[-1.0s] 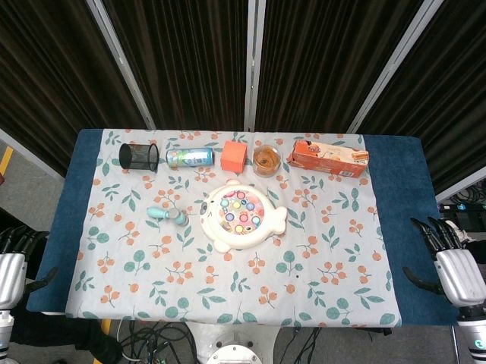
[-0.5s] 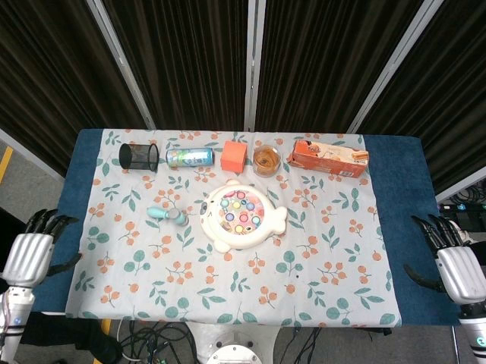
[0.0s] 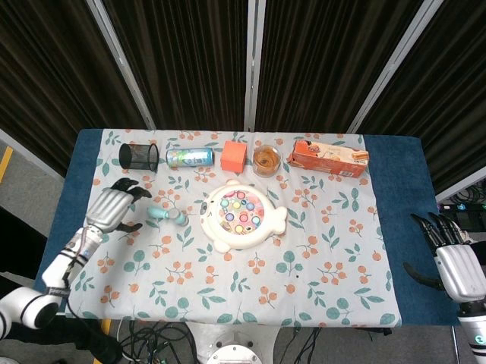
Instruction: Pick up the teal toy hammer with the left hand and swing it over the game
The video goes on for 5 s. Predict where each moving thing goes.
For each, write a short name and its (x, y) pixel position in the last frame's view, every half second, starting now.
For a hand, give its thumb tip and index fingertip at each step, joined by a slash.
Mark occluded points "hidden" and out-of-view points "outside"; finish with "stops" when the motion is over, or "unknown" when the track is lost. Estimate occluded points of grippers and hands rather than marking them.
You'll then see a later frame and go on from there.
teal toy hammer: (169, 215) (169, 215) (169, 215) (169, 215) (167, 215) (163, 211) (169, 204) (191, 197) (210, 193) (214, 195) (214, 196)
left robot hand: (142, 225)/(152, 196) (169, 230)/(177, 206) (170, 224)/(178, 204) (171, 223)/(178, 205) (170, 224)/(175, 207) (166, 221)/(170, 205) (172, 213)/(175, 197) (194, 205)/(197, 190) (213, 199)/(214, 184) (216, 202)/(219, 188) (216, 204)/(219, 189)
right robot hand: (404, 263)/(411, 214) (402, 261)/(408, 212) (402, 260)/(408, 211) (402, 260)/(409, 211) (401, 260)/(407, 211) (402, 261)/(408, 212) (402, 263)/(409, 214) (406, 265)/(412, 216) (409, 264)/(417, 215) (411, 265)/(420, 216) (413, 266)/(422, 217)

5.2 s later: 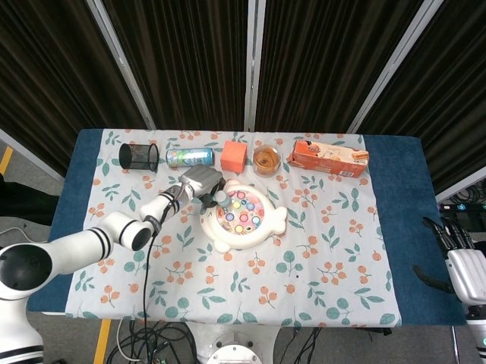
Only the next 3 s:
teal toy hammer: (213, 196) (190, 198) (176, 207) (168, 214) (168, 213) (162, 217) (159, 218)
left robot hand: (216, 204)/(219, 190) (193, 206)/(195, 191) (179, 215)/(181, 200) (170, 222)/(174, 208) (168, 222)/(173, 207) (164, 226)/(169, 209) (163, 227)/(168, 209)

